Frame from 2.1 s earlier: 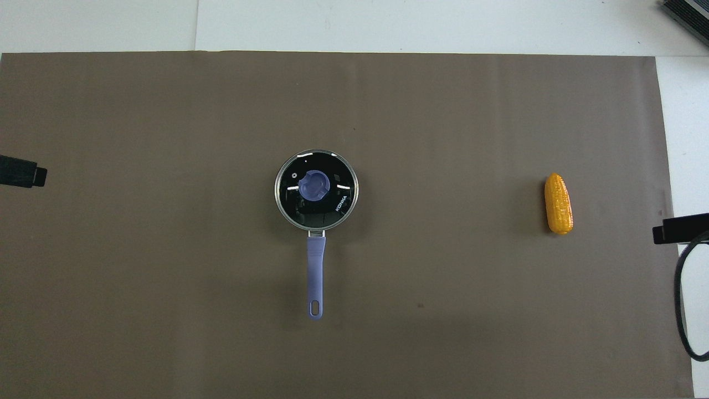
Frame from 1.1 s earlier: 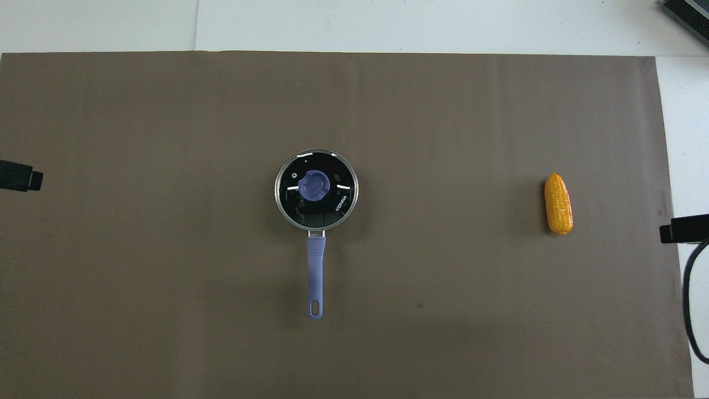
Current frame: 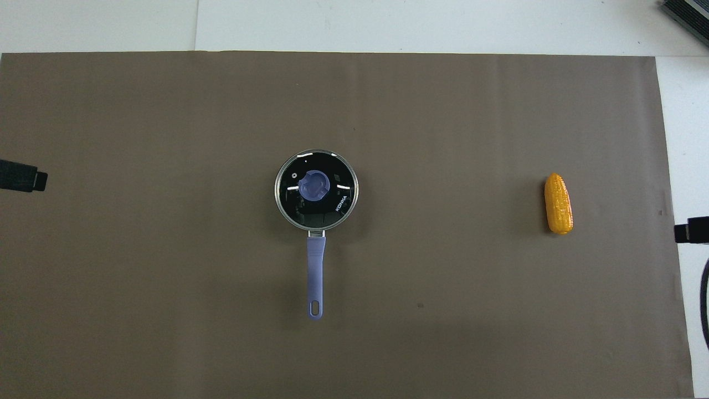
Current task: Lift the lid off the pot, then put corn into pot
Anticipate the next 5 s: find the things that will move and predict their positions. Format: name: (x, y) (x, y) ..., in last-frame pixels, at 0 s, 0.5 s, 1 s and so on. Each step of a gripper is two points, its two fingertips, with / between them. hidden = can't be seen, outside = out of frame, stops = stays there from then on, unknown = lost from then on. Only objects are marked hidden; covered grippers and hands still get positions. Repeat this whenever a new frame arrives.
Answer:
yellow corn cob: (558, 204) (558, 204) (558, 204) (558, 204) (558, 204) (557, 204) (560, 199) (577, 189) (593, 184) (599, 183) (599, 182)
robot's left gripper: (36, 180)/outside (40, 178)/outside (107, 179)/(36, 159) (238, 188)/(179, 170) (335, 207)/(284, 192) (346, 195)/(302, 182) (335, 192)/(294, 179) (336, 193)/(295, 179) (326, 188)/(300, 179) stops
robot's right gripper: outside/(681, 233) outside/(673, 193) (660, 154)/(607, 151) (601, 177)/(557, 175) (577, 196)/(538, 194) (572, 195)/(535, 194) (561, 193)/(545, 192) (585, 176)/(568, 175) (598, 173)/(579, 173) (607, 173)/(587, 173) (607, 171)/(587, 172)

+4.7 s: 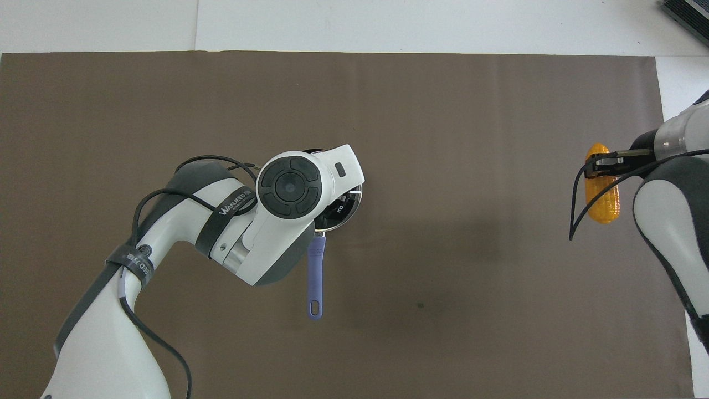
glass lid with blue knob: (320, 190) (309, 188) (283, 186) (210, 188) (139, 194) (128, 196) (133, 196) stops
yellow corn cob: (602, 183) (598, 182) (579, 182) (510, 189) (406, 196) (341, 188) (313, 184) (314, 187) (316, 191) (323, 197) (329, 201)
robot's left gripper: (325, 188)/(300, 178) (325, 185)/(298, 174) (289, 182)/(260, 171) (216, 182)/(186, 176) (136, 189)/(106, 187) (129, 189)/(100, 188) (132, 190)/(104, 189) (136, 191)/(103, 189) (134, 176)/(87, 174) (106, 153)/(49, 150) (65, 155)/outside
robot's right gripper: (608, 172)/(587, 172) (607, 171)/(587, 171) (591, 169)/(570, 169) (522, 178)/(502, 176) (414, 189)/(396, 181) (354, 176)/(339, 163) (324, 181)/(311, 169) (328, 181)/(315, 171) (330, 184)/(316, 174) (337, 187)/(308, 166) (361, 173)/(326, 146)

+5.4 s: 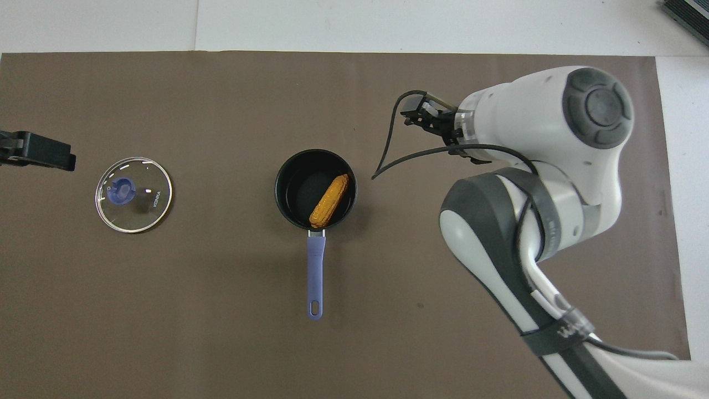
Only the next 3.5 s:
robot's left gripper: (66, 162)/outside (59, 171)/outside (60, 173)/outside (58, 174)/outside (59, 179)/outside (69, 188)/outside (60, 188)/outside (56, 187)/outside
robot's right gripper: (453, 147)/(413, 120) (585, 146)/(537, 128) (644, 163)/(590, 146) (699, 184)/(637, 169) outside/(675, 194) outside/(671, 197) outside/(665, 198) outside/(646, 198)

